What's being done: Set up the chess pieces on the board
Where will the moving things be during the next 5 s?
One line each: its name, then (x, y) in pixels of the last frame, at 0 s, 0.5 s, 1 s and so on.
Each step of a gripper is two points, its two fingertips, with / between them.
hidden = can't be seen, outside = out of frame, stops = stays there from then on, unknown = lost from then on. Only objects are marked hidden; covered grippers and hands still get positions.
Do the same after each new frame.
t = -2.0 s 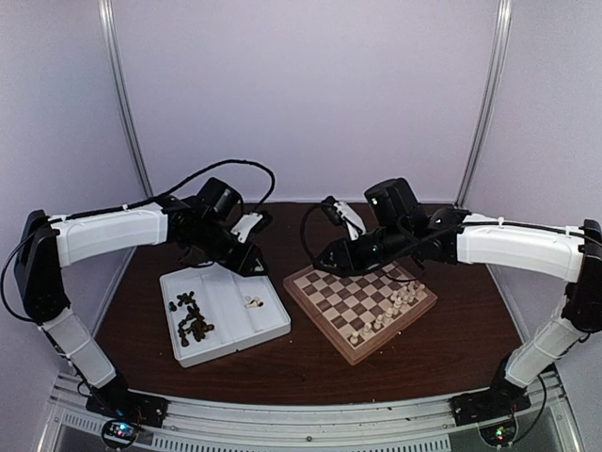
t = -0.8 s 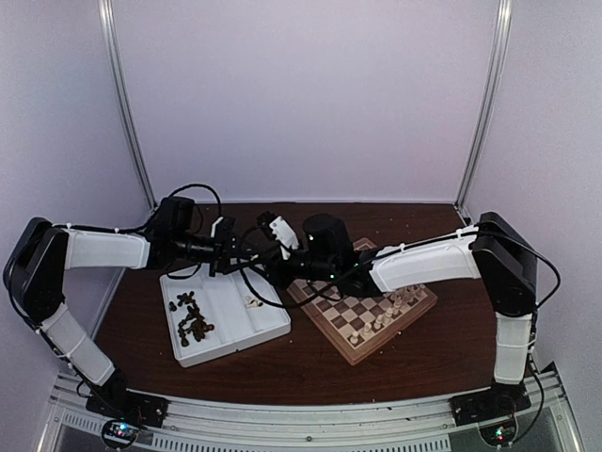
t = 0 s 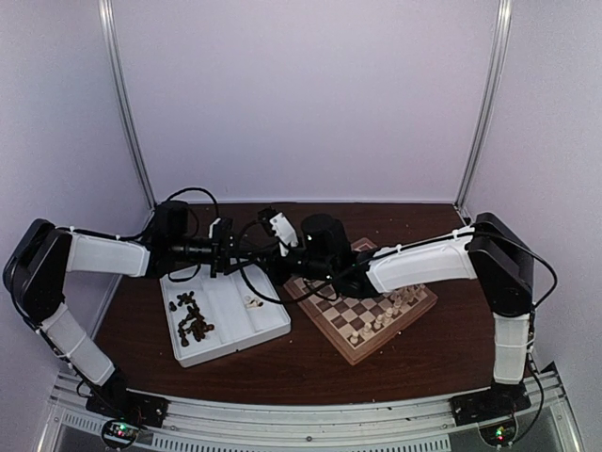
robot's left gripper: (256, 259)/(258, 249) (256, 260)/(258, 246) (246, 251)/(249, 233) (230, 252)/(240, 243) (229, 259)/(241, 254) (227, 262)/(240, 257) (227, 264)/(240, 259) stops
robot's right gripper: (252, 256)/(256, 253) (252, 253)/(254, 251) (281, 259)/(283, 257) (347, 257)/(349, 256) (336, 280)/(339, 279) (336, 286)/(343, 282) (335, 279)/(342, 275) (337, 283)/(343, 279) (336, 284)/(341, 281) (337, 282)/(339, 281) (341, 275)/(343, 274)

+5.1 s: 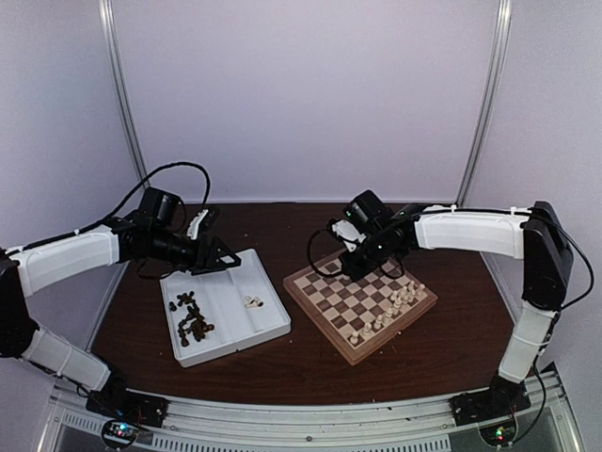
robot's left gripper: (227, 267)/(240, 263) (230, 270)/(244, 266) (231, 270)/(245, 267) (231, 270)/(245, 267) (231, 271)/(245, 268) (232, 272)/(246, 268) (232, 270)/(247, 267) (231, 274)/(247, 274) (236, 287)/(246, 291) (247, 286)/(255, 290) (248, 290)/(258, 293)
robot's right gripper: (346, 271)/(348, 270) (370, 278)/(372, 277) (379, 293)/(381, 291) (383, 294)/(385, 293) (384, 297)/(386, 296) (384, 299)/(388, 296) (382, 297)/(388, 293) (375, 278)/(380, 274) (370, 261)/(376, 257) (365, 263)/(371, 259) (362, 264)/(367, 261)

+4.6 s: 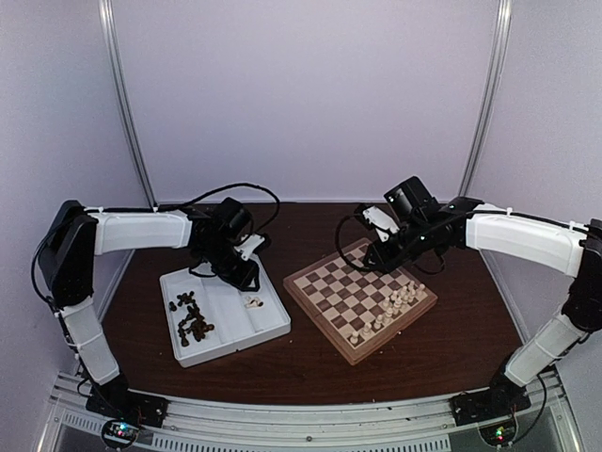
white chess pawn: (253, 303) (253, 303) (253, 303) (253, 306) (253, 309) hidden hidden hidden (261, 313) stops
robot's left gripper: (250, 286)/(258, 290) (249, 289)/(258, 292) (255, 297)/(261, 298) (254, 302)/(264, 304) (253, 302)/(267, 308) (251, 303)/(269, 314) (253, 306)/(266, 315) (254, 307)/(261, 313) (252, 283)/(260, 291) (259, 275)/(265, 286) (252, 266)/(263, 278)
robot's right gripper: (365, 263)/(371, 260) (362, 265)/(368, 262) (361, 263)/(366, 260) (361, 264)/(366, 261) (360, 263)/(365, 260) (359, 261)/(364, 258) (358, 261)/(363, 258) (357, 261)/(362, 258) (327, 268)/(332, 267) (294, 266)/(301, 268) (285, 274)/(292, 276)

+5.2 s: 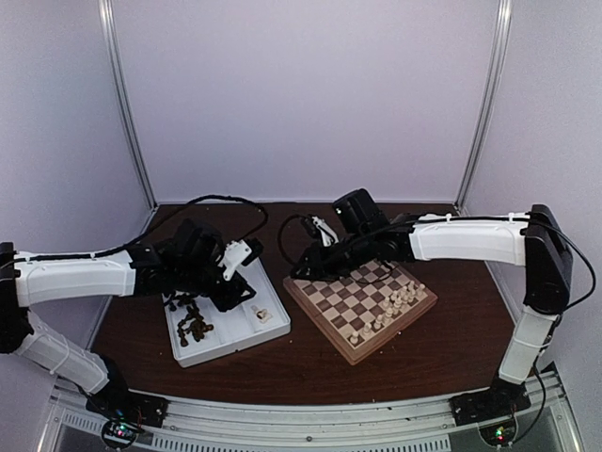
white chess pawn: (261, 313) (261, 313) hidden hidden hidden hidden hidden (258, 298) (268, 286) stops
robot's left gripper: (246, 284)/(254, 294) (252, 310)/(257, 313) (258, 312)/(264, 315) (258, 315)/(264, 318) (259, 312)/(264, 315) (258, 308)/(264, 312) (257, 308)/(261, 310) (259, 291)/(262, 295) (268, 288)/(271, 292) stops
robot's right gripper: (292, 275)/(300, 276) (304, 279)/(312, 279) (310, 272)/(318, 271) (311, 272)/(319, 272) (311, 272)/(319, 271) (311, 273)/(320, 273) (312, 275)/(320, 275) (287, 273)/(296, 275) (270, 280)/(280, 283) (265, 279)/(271, 283) (264, 281)/(268, 284)

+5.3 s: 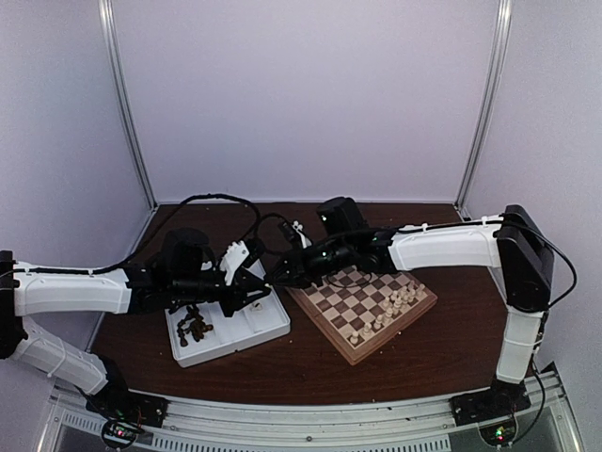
white chess pawn: (268, 285) (267, 285) (267, 286) (304, 278) (369, 291) hidden hidden hidden hidden hidden hidden
robot's left gripper: (266, 285)/(269, 290) (265, 285)/(268, 290) (264, 282)/(270, 292) (258, 283)/(267, 298) (248, 267)/(263, 281) (247, 276)/(262, 289) stops
robot's right gripper: (265, 281)/(267, 282) (264, 282)/(267, 284) (267, 284)/(268, 284) (300, 276)/(302, 275) (367, 284)/(369, 283) (372, 294)/(374, 293) (374, 301)/(376, 300) (376, 305)/(379, 304) (374, 306)/(380, 302) stops

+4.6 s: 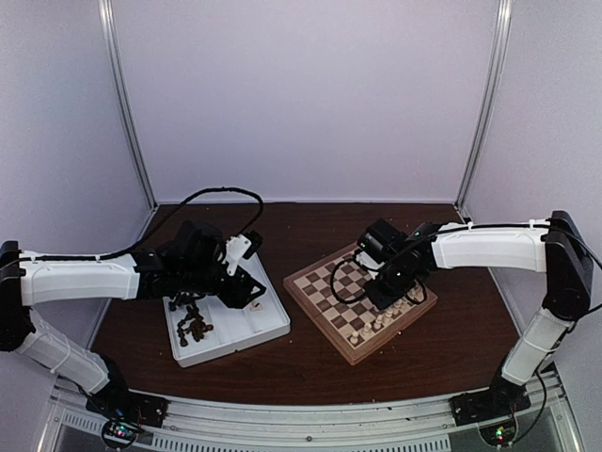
robot's left gripper: (249, 277)/(264, 290) (248, 278)/(264, 290) (248, 278)/(263, 290) (249, 277)/(264, 289) (249, 277)/(264, 289) (249, 277)/(264, 289) (249, 277)/(264, 289) (249, 277)/(264, 290) (249, 276)/(264, 289) (251, 285)/(260, 292) (256, 298)/(262, 303)
robot's right gripper: (375, 301)/(381, 297) (375, 304)/(381, 300) (375, 306)/(379, 304) (375, 307)/(380, 303) (374, 304)/(379, 300) (373, 304)/(378, 301) (374, 304)/(377, 302) (374, 305)/(378, 302) (370, 299)/(377, 294) (364, 274)/(372, 270) (363, 278)/(371, 274)

